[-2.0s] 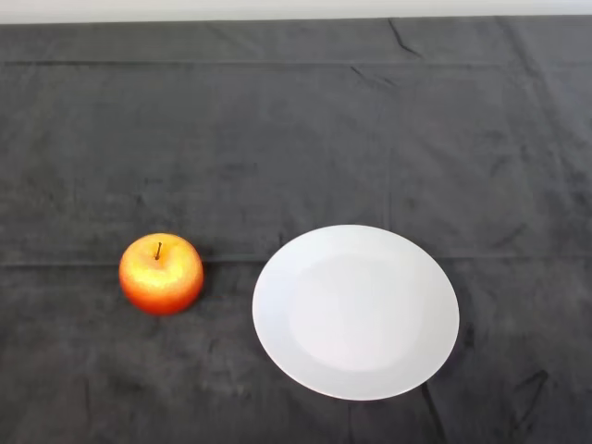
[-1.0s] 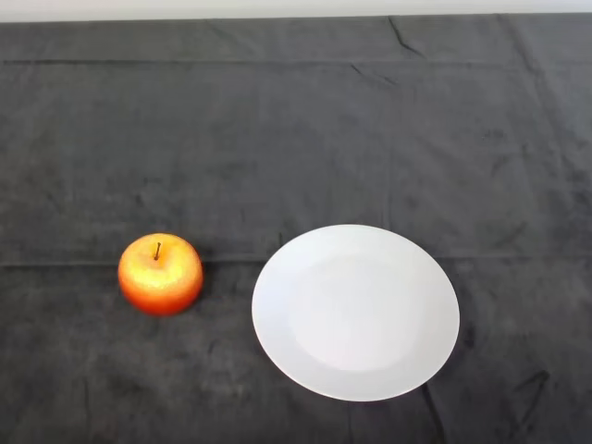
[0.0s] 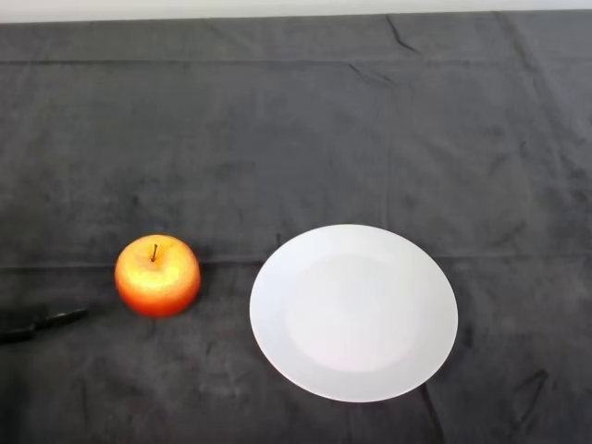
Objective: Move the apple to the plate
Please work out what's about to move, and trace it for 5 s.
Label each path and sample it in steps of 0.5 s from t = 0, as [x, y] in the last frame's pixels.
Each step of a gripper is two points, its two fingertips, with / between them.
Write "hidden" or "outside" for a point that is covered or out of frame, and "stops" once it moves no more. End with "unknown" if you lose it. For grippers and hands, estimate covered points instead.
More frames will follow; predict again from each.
red-yellow apple: [157, 276] [157, 276] [157, 276] [168, 274] [177, 282] [182, 278] [200, 246] [251, 259] [306, 298] [342, 314] [347, 303]
black robot gripper: [88, 312]/[0, 157] [164, 327]/[46, 156] [195, 340]/[107, 157] [222, 349]/[153, 170] [225, 322]/[219, 231] [231, 319]/[225, 229] [250, 290]/[244, 193] [291, 306]/[299, 207] [342, 349]/[364, 253] [374, 368]/[404, 273] [375, 364]/[400, 228]

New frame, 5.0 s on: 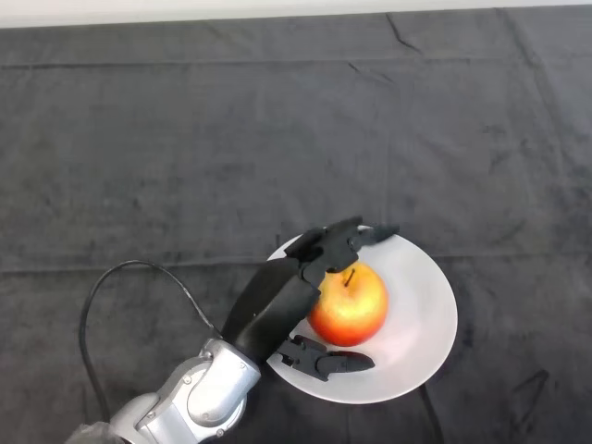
black robot gripper: [375, 364]/[400, 228] [364, 360]/[365, 189] [291, 343]/[280, 157] [209, 312]/[147, 107] [131, 277]/[0, 90] [60, 272]/[0, 106] outside outside outside outside outside

